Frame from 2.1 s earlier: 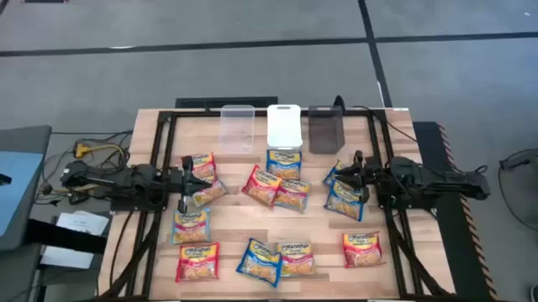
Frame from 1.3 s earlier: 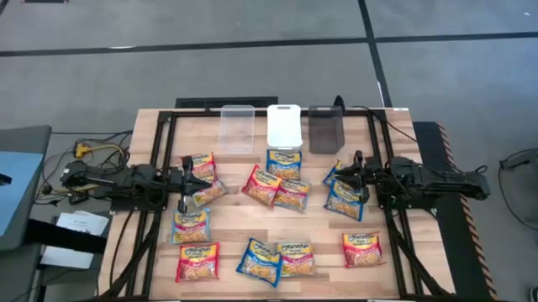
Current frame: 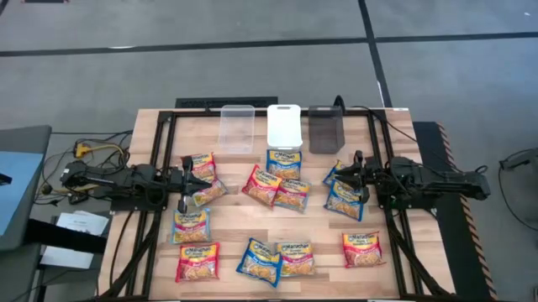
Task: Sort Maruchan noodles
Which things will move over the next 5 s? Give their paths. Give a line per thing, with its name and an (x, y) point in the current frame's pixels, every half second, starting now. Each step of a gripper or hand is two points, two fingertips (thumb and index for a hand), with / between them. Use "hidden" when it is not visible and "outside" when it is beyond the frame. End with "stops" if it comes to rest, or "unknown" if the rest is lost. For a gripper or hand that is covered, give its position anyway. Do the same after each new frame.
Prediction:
robot's right gripper: (335, 177)/(335, 172) (335, 177)/(335, 172) (335, 177)/(335, 172) (335, 177)/(335, 172) (335, 177)/(335, 172) (335, 177)/(335, 172) (335, 177)/(335, 172) (336, 174)/(336, 169) (351, 163)/(349, 151) (365, 140)/(367, 128) (344, 164)/(347, 156)

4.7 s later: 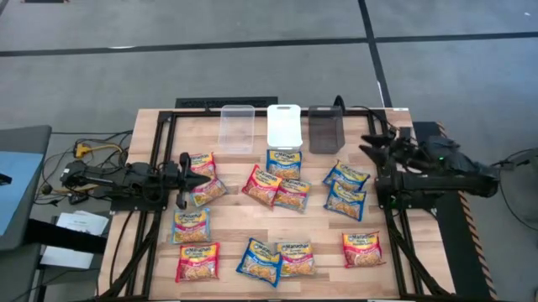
blue noodle packet: (346, 200) (346, 200) (346, 200) (346, 201) (347, 202) (348, 203) (349, 204) (343, 202) (331, 184) (321, 142) (321, 114)
robot's left gripper: (210, 178)/(210, 178) (210, 174)/(210, 174) (209, 171)/(209, 171) stops
robot's right gripper: (357, 147)/(360, 138) (338, 175)/(341, 167) (336, 188)/(342, 182) (341, 193)/(347, 187) (342, 197)/(350, 190) (343, 201)/(352, 194) (347, 203)/(351, 200) (340, 198)/(340, 197) (332, 183)/(332, 183) (324, 132)/(324, 132) (326, 107)/(326, 107)

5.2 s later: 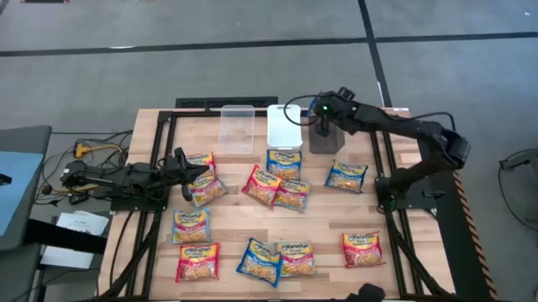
blue noodle packet: (322, 108) (322, 111) (322, 114) (322, 116) (324, 118) stops
robot's left gripper: (209, 167)/(209, 167) (209, 167)/(209, 167) (209, 167)/(209, 167) (209, 167)/(209, 167) (209, 168)/(209, 168) (209, 168)/(209, 168) (209, 166)/(210, 170) (198, 148)/(201, 158) (191, 142)/(195, 152) (206, 144)/(210, 154) (226, 145)/(229, 155)
robot's right gripper: (326, 108)/(326, 108) (324, 112)/(324, 111) (327, 110)/(327, 110) (324, 112)/(324, 112) (325, 114)/(326, 113) (326, 114)/(328, 109) (322, 114)/(327, 107) (315, 111)/(320, 103) (322, 115)/(329, 107) (339, 135)/(346, 129) (321, 164)/(328, 158)

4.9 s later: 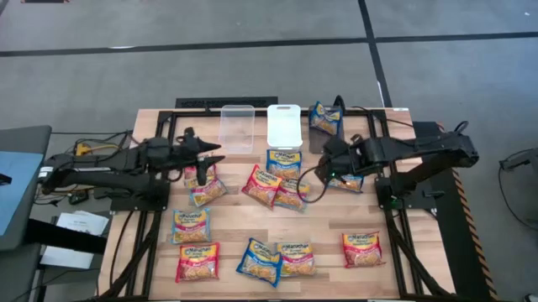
robot's left gripper: (223, 145)/(226, 155) (239, 146)/(240, 156) (253, 153)/(252, 162) (262, 157)/(261, 166) (267, 166)/(265, 174) (267, 171)/(265, 179) (264, 177)/(263, 185) (261, 182)/(261, 188) (261, 188)/(261, 188) (263, 184)/(263, 184) (270, 171)/(270, 171)
robot's right gripper: (324, 158)/(331, 152) (315, 181)/(320, 173) (316, 188)/(319, 179) (316, 188)/(319, 179) (316, 188)/(319, 179) (316, 188)/(319, 179) (316, 187)/(319, 178) (316, 187)/(319, 178) (316, 187)/(319, 178) (315, 186)/(319, 177) (312, 173)/(317, 165)

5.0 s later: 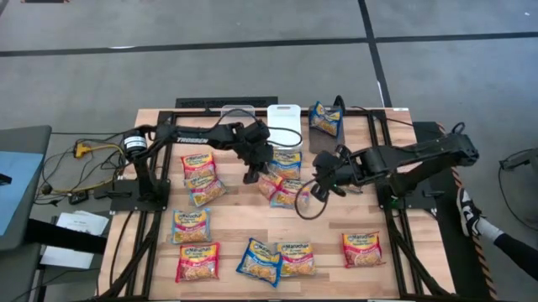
red noodle packet: (267, 180) (272, 178) (274, 177) (277, 177) (279, 178) (279, 177) (280, 176) (279, 170) (278, 163) (278, 153) (283, 127)
robot's left gripper: (270, 171)/(270, 171) (272, 167)/(272, 167) (273, 166)/(273, 166) (275, 167)/(275, 167) (277, 169)/(277, 169) (279, 168)/(279, 168) (277, 169)/(277, 169) (274, 167)/(273, 170) (253, 168)/(252, 171) (248, 166)/(248, 169) (249, 167)/(249, 170)
robot's right gripper: (312, 173)/(317, 165) (306, 170)/(311, 163) (290, 172)/(294, 166) (288, 171)/(293, 161) (283, 176)/(288, 167) (283, 176)/(286, 169) (284, 174)/(284, 174) (283, 174)/(283, 174) (281, 168)/(281, 168) (284, 145)/(284, 145) (295, 113)/(295, 113)

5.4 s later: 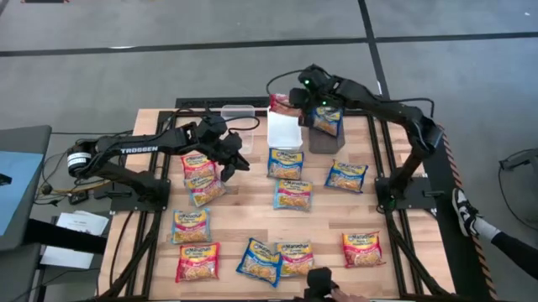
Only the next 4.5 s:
red noodle packet: (287, 106) (285, 111) (284, 111) (284, 116) stops
hand on the right: (326, 296)/(334, 289) (320, 290)/(326, 282) (319, 290)/(326, 280) (318, 288)/(326, 281) (321, 292)/(332, 284) (324, 295)/(338, 287) outside outside outside outside
robot's left gripper: (250, 165)/(250, 168) (250, 165)/(250, 168) (250, 165)/(250, 168) (250, 162)/(250, 165) (249, 161)/(250, 164) (240, 160)/(242, 166) (218, 169)/(220, 175) (203, 166)/(205, 172) (190, 162)/(194, 167) (194, 161)/(198, 168)
robot's right gripper: (294, 103)/(294, 103) (291, 108)/(291, 108) (291, 109)/(291, 109) (292, 111)/(292, 109) (293, 112)/(296, 103) (299, 114)/(302, 103) (305, 122)/(308, 112) (313, 124)/(318, 114) (321, 135)/(327, 125) (322, 154)/(326, 143)

